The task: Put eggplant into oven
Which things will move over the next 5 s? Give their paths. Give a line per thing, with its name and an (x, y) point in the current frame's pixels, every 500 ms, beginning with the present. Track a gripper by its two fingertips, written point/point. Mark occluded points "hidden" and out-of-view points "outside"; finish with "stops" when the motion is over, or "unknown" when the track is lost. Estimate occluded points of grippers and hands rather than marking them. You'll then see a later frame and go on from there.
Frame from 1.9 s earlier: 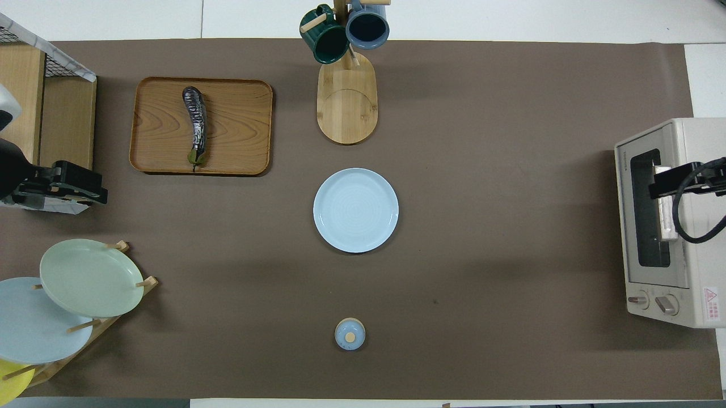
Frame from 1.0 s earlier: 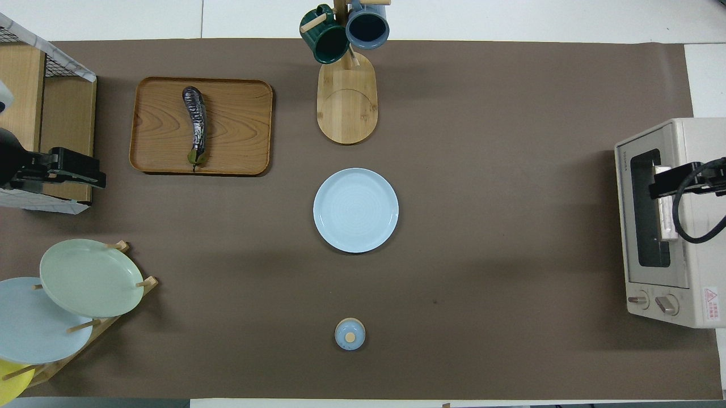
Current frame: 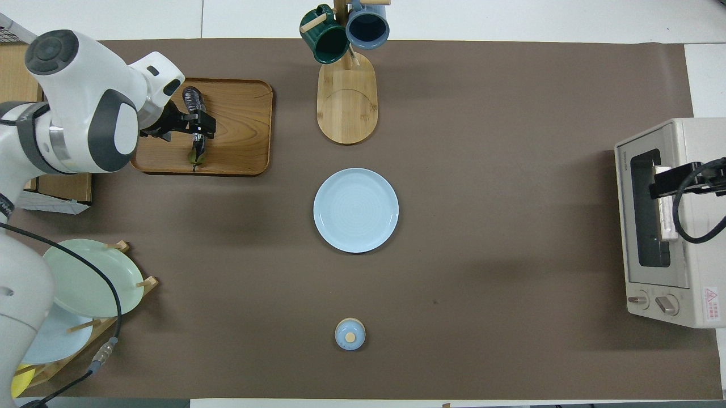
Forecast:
dark purple eggplant: (196, 125) (198, 125) (204, 126) (195, 125) (299, 182) (356, 214) (363, 212) (367, 212) hidden (369, 212) (369, 212)
oven door with glass window: (651, 206) (651, 206) (651, 206) (651, 206) (641, 206) (601, 210) (588, 213) stops
robot's left gripper: (206, 132)/(166, 134) (217, 129)/(181, 130) (212, 134)/(200, 134) (201, 129)/(191, 131) (306, 184)/(293, 186) (362, 223)/(351, 223) (363, 217)/(348, 218) (295, 169)/(250, 176) (190, 158)/(144, 162) (139, 162)/(87, 166) (105, 193)/(43, 196)
robot's right gripper: (716, 188)/(655, 191) (704, 189)/(657, 191) (661, 206)/(660, 206) (674, 218)/(673, 218) (657, 220)/(656, 220) (562, 207)/(561, 207) (528, 199)/(527, 199) (484, 194)/(483, 194) (381, 202)/(381, 202) (318, 227)/(303, 228) (326, 230)/(311, 231)

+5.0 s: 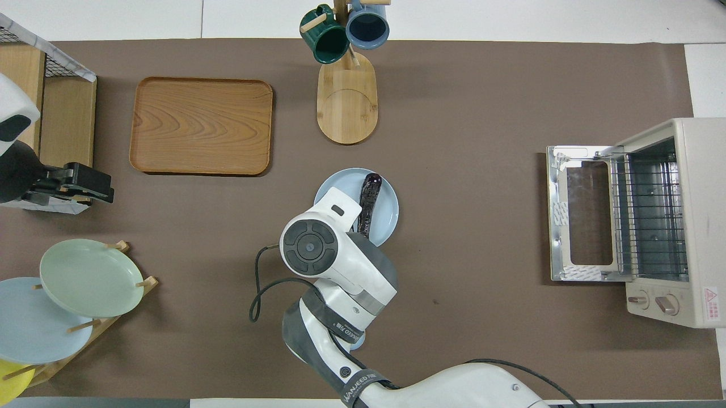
dark purple eggplant: (369, 212) (369, 213) (381, 229) (450, 204) (490, 189) hidden hidden (639, 199) hidden hidden hidden
light blue plate: (356, 210) (357, 210) (372, 228) (443, 202) (484, 186) (631, 194) (642, 201) (642, 203) (662, 207) (674, 209) (674, 209)
robot's right gripper: (327, 231)/(312, 233) (331, 233)/(317, 236) (328, 237)/(325, 238) (366, 226)/(365, 226) (489, 211)/(488, 212) (601, 216)/(599, 216) (609, 222)/(608, 223) (614, 223)/(603, 228) (553, 208)/(553, 208) (542, 211)/(541, 211) (543, 211)/(542, 211)

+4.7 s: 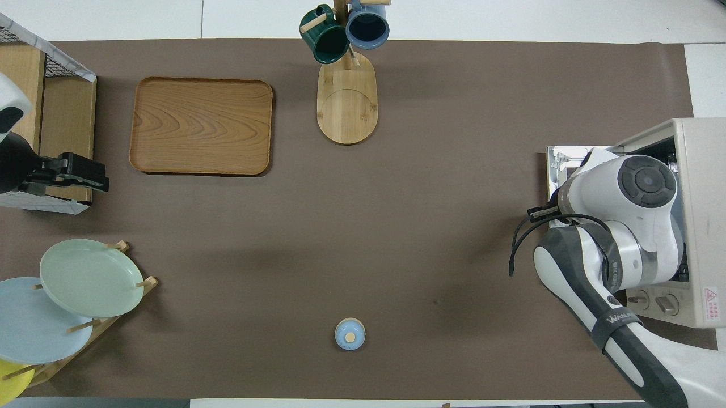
oven door with glass window: (588, 213) (588, 213) (588, 213) (596, 211) (638, 206) (651, 206) stops
robot's right gripper: (543, 211)/(542, 211) (542, 211)/(542, 211) (539, 213)/(538, 213) (557, 210)/(557, 210) (632, 205)/(632, 205) (705, 207)/(692, 212) outside/(679, 197) outside/(681, 195) outside/(686, 193) stops

